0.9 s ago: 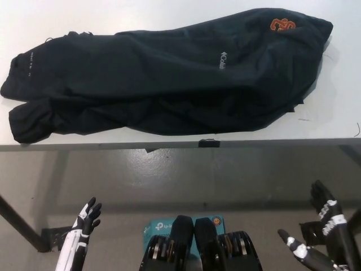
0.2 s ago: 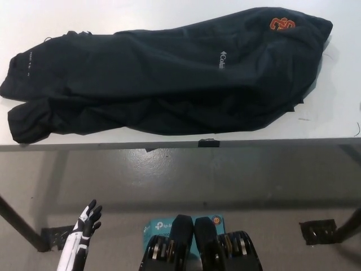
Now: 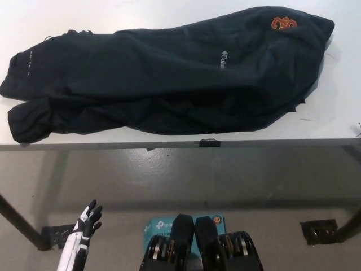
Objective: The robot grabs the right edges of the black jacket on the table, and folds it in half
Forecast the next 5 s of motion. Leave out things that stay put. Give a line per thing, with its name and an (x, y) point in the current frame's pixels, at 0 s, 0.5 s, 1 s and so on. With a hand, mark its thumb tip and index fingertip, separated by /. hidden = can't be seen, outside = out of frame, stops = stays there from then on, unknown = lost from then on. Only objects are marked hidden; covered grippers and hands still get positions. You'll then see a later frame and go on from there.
black jacket: (175, 78) (175, 78) (175, 78) (175, 78) (175, 78) (174, 78) (164, 80) (152, 80) (169, 76) (200, 71) (200, 68)
left robot hand: (89, 221)/(94, 200) (89, 220)/(95, 199) (91, 216)/(96, 194) (91, 214)/(96, 191) (92, 212)/(96, 188) (93, 208)/(98, 183) (94, 204)/(98, 179) (95, 200)/(98, 174) (93, 198)/(96, 172) (92, 195)/(95, 168) (91, 193)/(94, 166)
right robot hand: outside (340, 40)/(360, 27) (308, 65)/(326, 51) (299, 71)/(317, 58) (297, 69)/(314, 59) (292, 63)/(307, 61) (267, 59)/(283, 62) (246, 67)/(262, 66) (282, 49)/(294, 51) (332, 14)/(343, 18) (328, 0)/(339, 0)

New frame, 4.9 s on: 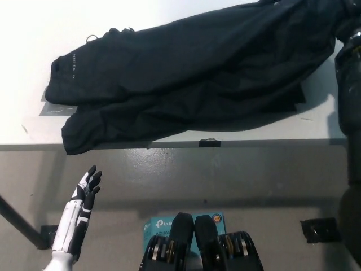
black jacket: (203, 67) (185, 73) (157, 76) (131, 80) (128, 85) (134, 85) (137, 82) stops
left robot hand: (91, 193)/(94, 166) (91, 193)/(95, 166) (89, 193)/(94, 166) (88, 192)/(93, 164) (88, 190)/(93, 160) (90, 187)/(94, 157) (91, 186)/(95, 157) (92, 184)/(96, 155) (93, 181)/(97, 152) (96, 168)/(98, 142) (98, 157)/(100, 133)
right robot hand: (340, 0)/(351, 0) (280, 0)/(291, 0) (204, 0)/(212, 0) (126, 25)/(122, 9) (125, 97)/(113, 74) (144, 112)/(135, 85) (144, 103)/(143, 63) (133, 70)/(143, 28) outside (342, 1)/(360, 0) (349, 50)/(360, 34)

